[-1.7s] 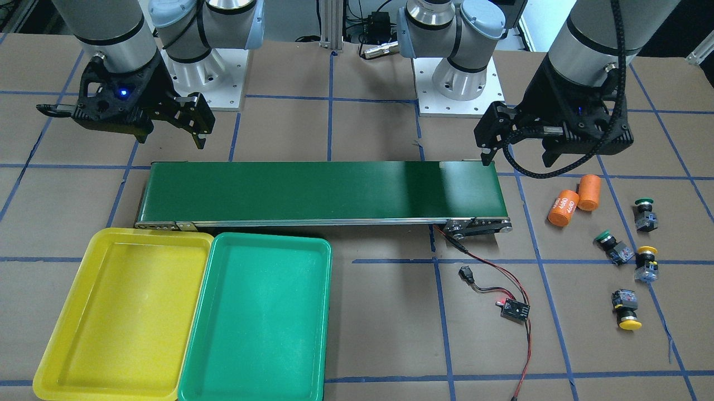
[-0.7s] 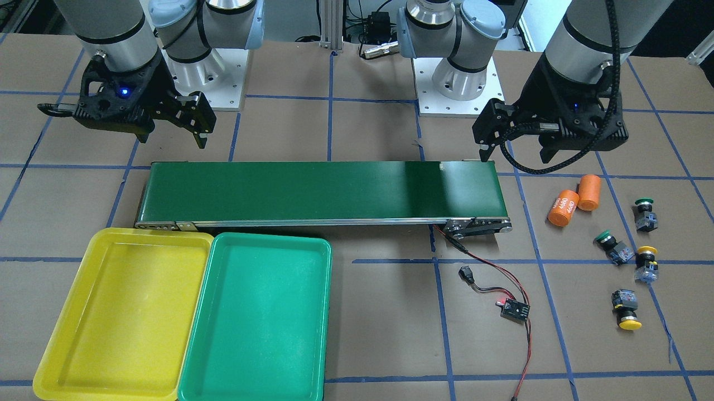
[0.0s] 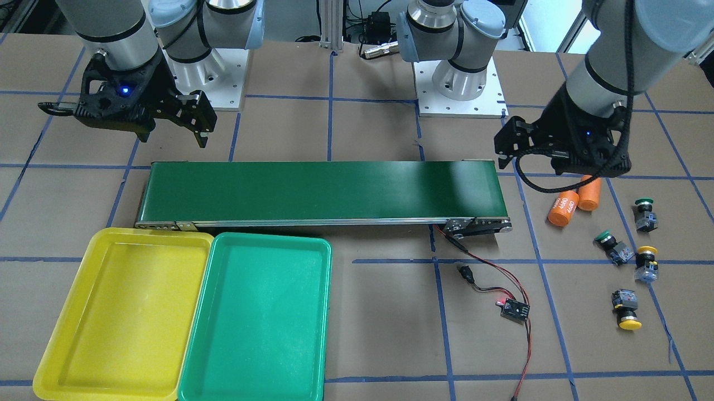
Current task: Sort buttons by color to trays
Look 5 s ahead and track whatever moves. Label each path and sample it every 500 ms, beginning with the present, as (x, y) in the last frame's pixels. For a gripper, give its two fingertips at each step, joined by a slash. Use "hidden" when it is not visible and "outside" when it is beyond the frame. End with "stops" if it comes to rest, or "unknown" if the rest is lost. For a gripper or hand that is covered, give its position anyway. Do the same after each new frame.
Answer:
orange cylinder marked 4680: (563, 207) (563, 207) (563, 207) (557, 206) (543, 204) (530, 202) (506, 196) (478, 189) (455, 183) (451, 182) (444, 182)
robot's left gripper: (553, 170)/(502, 164) (593, 195)/(555, 179) (588, 218)/(554, 199) (569, 215)/(539, 198) (568, 217)/(550, 207) (548, 214)/(530, 201) (498, 202)/(486, 185) (468, 196)/(460, 179) (463, 195)/(452, 173) (496, 195)/(475, 163) (592, 189)/(556, 164)

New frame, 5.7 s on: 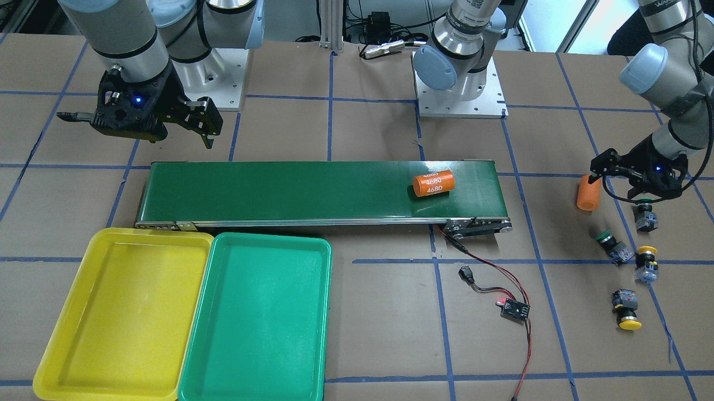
orange cylinder marked 4680: (433, 183) (425, 183) (417, 184) (408, 184) (400, 184) (391, 184) (382, 184) (374, 184) (365, 184) (357, 184) (349, 184)
plain orange cylinder: (589, 192) (590, 193) (592, 195) (572, 194) (531, 189) (490, 184) (466, 183) (464, 185) (454, 184) (446, 183) (437, 182)
robot's left gripper: (624, 196)/(588, 182) (598, 196)/(567, 179) (595, 203)/(573, 190) (595, 203)/(578, 191) (540, 208)/(528, 191) (486, 200)/(479, 182) (469, 195)/(462, 179) (491, 203)/(475, 172) (586, 210)/(553, 178) (645, 266)/(601, 248) (656, 306)/(614, 300)

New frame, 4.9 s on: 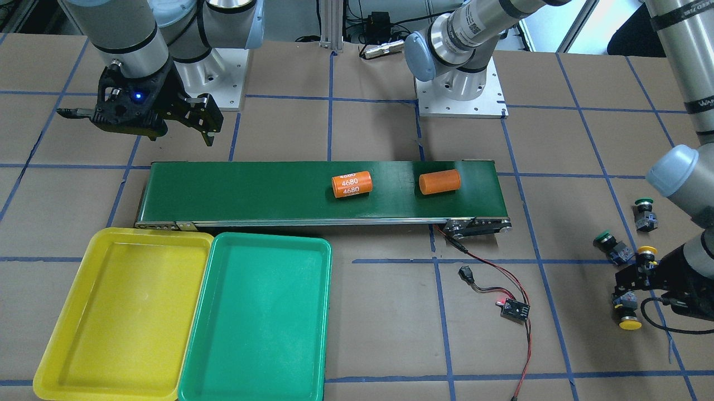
orange cylinder marked 4680: (351, 184) (343, 184) (335, 185) (326, 185) (318, 185) (310, 185) (302, 185) (293, 185) (285, 185) (276, 185) (267, 185)
plain orange cylinder: (440, 182) (432, 182) (423, 182) (415, 183) (407, 183) (399, 183) (391, 183) (383, 183) (375, 183) (366, 183) (358, 184)
yellow push button: (626, 309) (622, 300) (619, 291) (603, 274) (548, 230) (493, 186) (469, 176) (458, 180) (448, 183) (440, 183) (432, 183)
robot's left gripper: (660, 300)/(617, 292) (646, 310)/(608, 305) (635, 310)/(617, 307) (608, 273)/(588, 264) (539, 211)/(525, 197) (487, 182)/(479, 167) (473, 182)/(464, 163) (500, 191)/(479, 159) (592, 211)/(554, 185) (627, 239)/(588, 230) (640, 249)/(603, 253)

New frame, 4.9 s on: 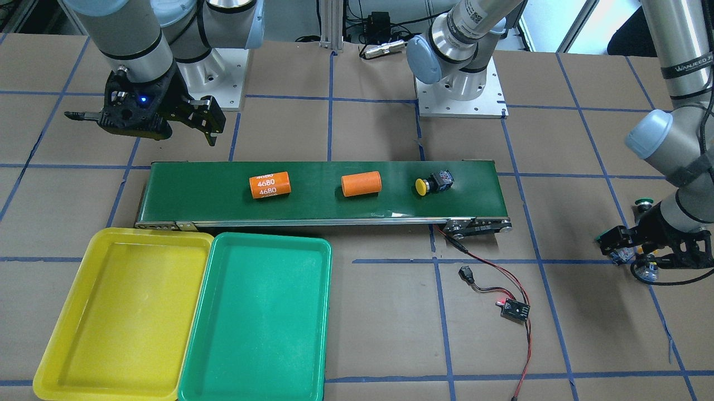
orange cylinder marked 4680: (270, 185) (261, 185) (251, 185) (242, 185) (234, 185) (225, 185) (215, 185) (206, 185) (197, 185) (188, 185) (178, 185)
plain orange cylinder: (360, 184) (352, 184) (343, 184) (335, 184) (326, 184) (318, 184) (310, 184) (301, 184) (292, 184) (283, 184) (273, 185)
yellow push button: (434, 183) (426, 183) (417, 183) (409, 183) (400, 183) (392, 184) (383, 184) (375, 184) (366, 184) (358, 184) (349, 185)
green push button: (614, 247) (616, 247) (619, 246) (610, 242) (557, 223) (506, 207) (464, 198) (455, 195) (447, 192) (439, 192) (432, 192)
robot's left gripper: (640, 250)/(601, 250) (632, 244)/(600, 252) (625, 244)/(601, 251) (622, 247)/(608, 250) (572, 225)/(559, 232) (505, 201)/(496, 212) (461, 193)/(456, 207) (452, 186)/(448, 199) (453, 181)/(448, 198) (460, 166)/(452, 196) (524, 192)/(527, 227)
robot's right gripper: (212, 142)/(162, 137) (210, 142)/(161, 137) (208, 146)/(158, 138) (209, 160)/(176, 133) (213, 172)/(189, 141) (221, 186)/(203, 152) (240, 194)/(222, 159) (251, 199)/(237, 163) (276, 205)/(263, 170) (279, 206)/(266, 170) (287, 212)/(273, 177)

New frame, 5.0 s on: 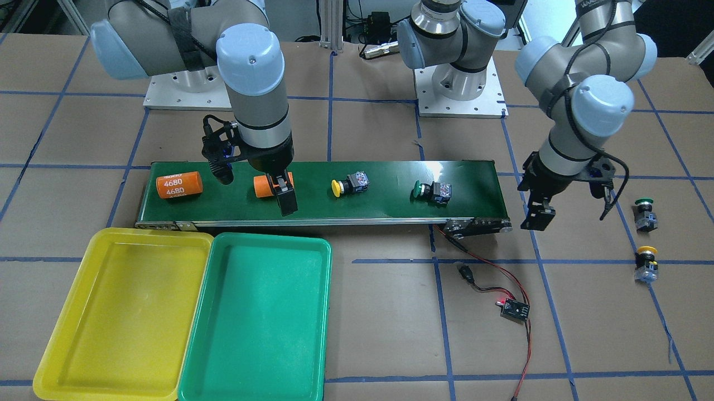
orange cylinder marked 4680: (178, 185) (169, 185) (160, 185) (148, 188) (127, 199) (106, 211) (94, 199) (88, 187) (85, 179) stops
plain orange cylinder: (273, 185) (264, 185) (255, 185) (246, 185) (237, 185) (228, 185) (219, 185) (211, 185) (202, 184) (193, 184) (184, 184)
yellow push button: (349, 185) (341, 184) (332, 184) (324, 184) (315, 184) (307, 185) (286, 191) (238, 217) (176, 253) (138, 280) (138, 291)
green push button: (432, 192) (423, 192) (414, 192) (405, 192) (397, 192) (388, 193) (380, 193) (372, 193) (364, 193) (356, 193) (348, 193)
yellow push button: (646, 264) (646, 264) (646, 264) (646, 264) (646, 264) (646, 264) (645, 260) (610, 238) (557, 208) (506, 187) (462, 181)
robot's left gripper: (523, 192)/(526, 227) (604, 206)/(603, 239) (668, 225)/(648, 249) (688, 251)/(656, 260) (673, 266)/(639, 269) (659, 263)/(627, 263) (643, 260)/(632, 260) (634, 239)/(626, 245) (570, 206)/(566, 217) (492, 181)/(492, 193) (449, 175)/(450, 187)
robot's right gripper: (287, 212)/(273, 177) (304, 218)/(289, 184) (323, 221)/(306, 189) (317, 210)/(301, 177) (312, 204)/(297, 171) (305, 199)/(294, 176) (289, 199)/(284, 187) (215, 225)/(210, 212) (158, 274)/(153, 260) (124, 292)/(119, 277) (120, 301)/(106, 261)

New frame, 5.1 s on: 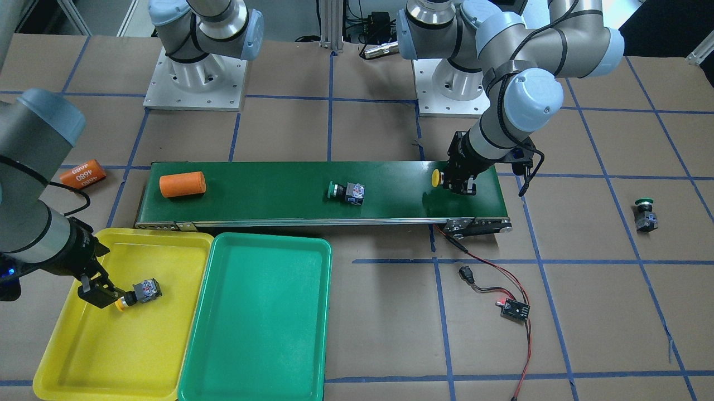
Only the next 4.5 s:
plain orange cylinder: (182, 184) (173, 184) (165, 184) (157, 184) (147, 186) (121, 205) (104, 214) (99, 210) (93, 206) (93, 206)
green push button: (346, 193) (338, 193) (330, 193) (322, 193) (314, 193) (306, 193) (300, 196) (296, 200) (291, 204) (261, 251)
yellow push button: (450, 179) (440, 184) (430, 188) (422, 189) (414, 189) (407, 189) (399, 190) (392, 190) (384, 190) (376, 190)
green push button: (645, 215) (645, 215) (645, 215) (645, 215) (645, 215) (645, 215) (646, 213) (647, 208) (649, 203) (604, 192)
robot's left gripper: (446, 175)/(447, 187) (450, 177)/(451, 195) (511, 173)/(512, 209) (610, 176)/(600, 205) (649, 182)/(623, 197) (665, 199)/(631, 205) (668, 213)/(634, 216) (652, 218)/(634, 219) (652, 207)/(642, 211) (610, 192)/(604, 201)
robot's right gripper: (120, 295)/(106, 255) (160, 245)/(140, 206) (223, 194)/(203, 156) (262, 195)/(244, 158) (280, 215)/(267, 180) (300, 217)/(286, 183) (300, 214)/(287, 180) (294, 213)/(284, 185) (287, 212)/(283, 200) (256, 257)/(252, 243)

